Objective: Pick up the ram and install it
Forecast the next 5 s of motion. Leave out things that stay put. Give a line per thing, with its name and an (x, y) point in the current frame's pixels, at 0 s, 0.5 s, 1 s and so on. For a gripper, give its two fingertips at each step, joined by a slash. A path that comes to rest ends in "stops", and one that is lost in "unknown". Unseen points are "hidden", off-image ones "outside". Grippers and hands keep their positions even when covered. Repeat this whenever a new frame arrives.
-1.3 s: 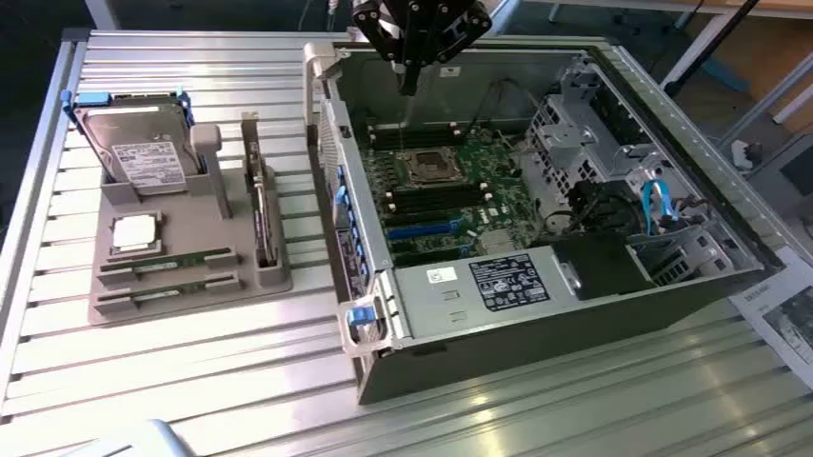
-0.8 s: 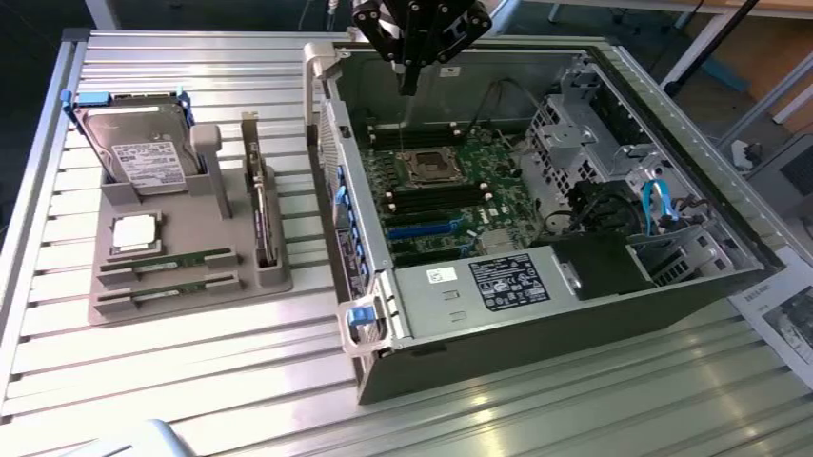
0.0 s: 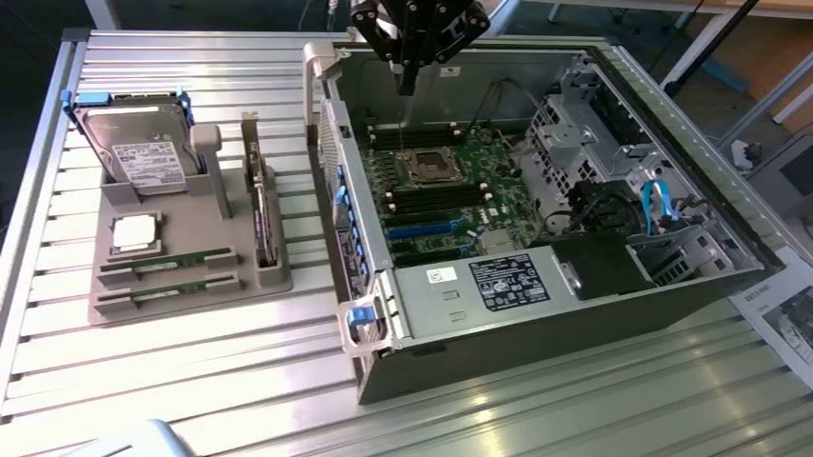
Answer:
gripper: (378, 133)/(378, 133) (366, 132)/(366, 132) (344, 131)/(344, 131) (321, 129)/(321, 129) (291, 128)/(291, 128) (263, 126)/(263, 126) (239, 124)/(239, 124) (208, 122)/(208, 122) (188, 121)/(188, 121) (167, 120)/(167, 120) (147, 118)/(146, 118)

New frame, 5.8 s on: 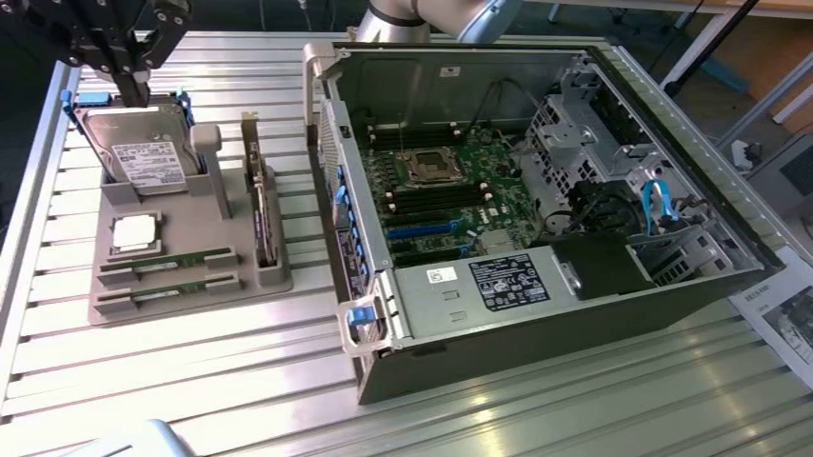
gripper: (142, 119)/(142, 119) (133, 127)/(133, 127) (124, 136)/(124, 136) (119, 141)/(119, 141) stops

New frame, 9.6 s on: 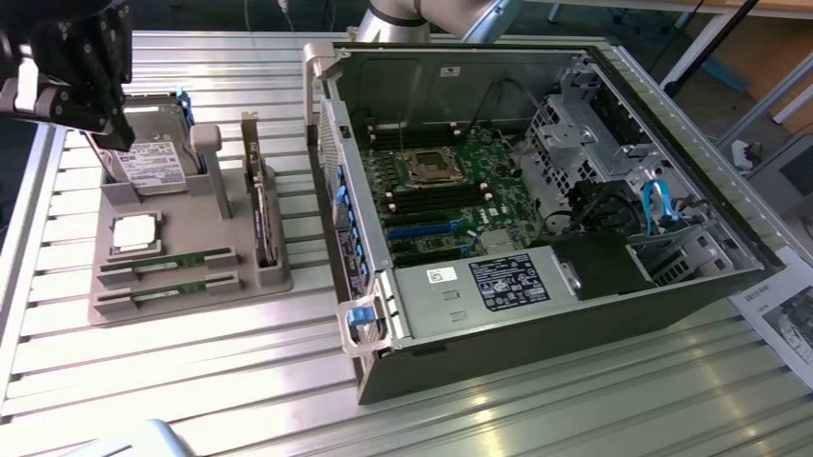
gripper: (110, 146)/(109, 146) (109, 147)/(109, 147) (108, 148)/(108, 148) (107, 149)/(107, 149) (107, 149)/(107, 149) (107, 149)/(107, 149) (107, 149)/(107, 149) (107, 149)/(107, 149) (107, 150)/(107, 150) (109, 160)/(109, 160) (109, 174)/(109, 174)

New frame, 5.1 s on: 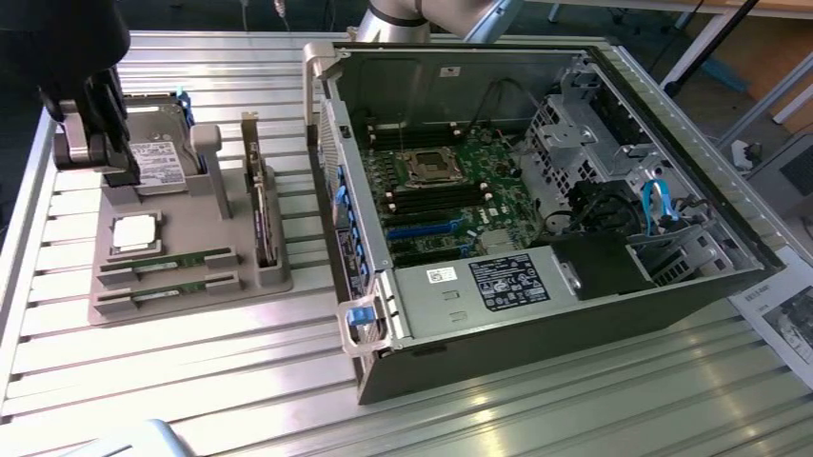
gripper: (109, 177)/(109, 177) (108, 191)/(108, 191) (108, 203)/(108, 203) (110, 209)/(110, 209) (112, 217)/(112, 217) (113, 217)/(112, 217) (113, 217)/(112, 218) (115, 213)/(110, 222) (115, 213)/(110, 222) (119, 218)/(113, 228) (123, 227)/(118, 237)

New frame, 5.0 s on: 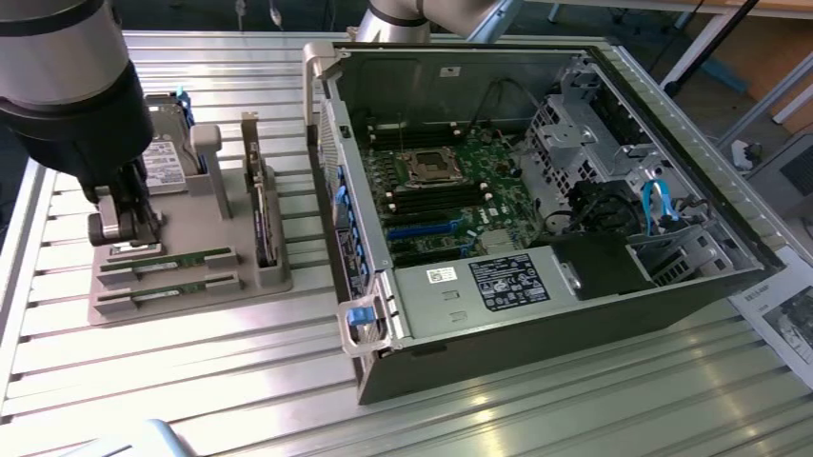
gripper: (123, 227)/(118, 237) (128, 239)/(123, 249) (132, 249)/(127, 259) (135, 256)/(130, 266) (137, 262)/(133, 272) (140, 269)/(136, 279) (144, 277)/(139, 287) (146, 282)/(142, 293) (147, 284)/(143, 294) (150, 284)/(146, 295) (156, 285)/(153, 295)

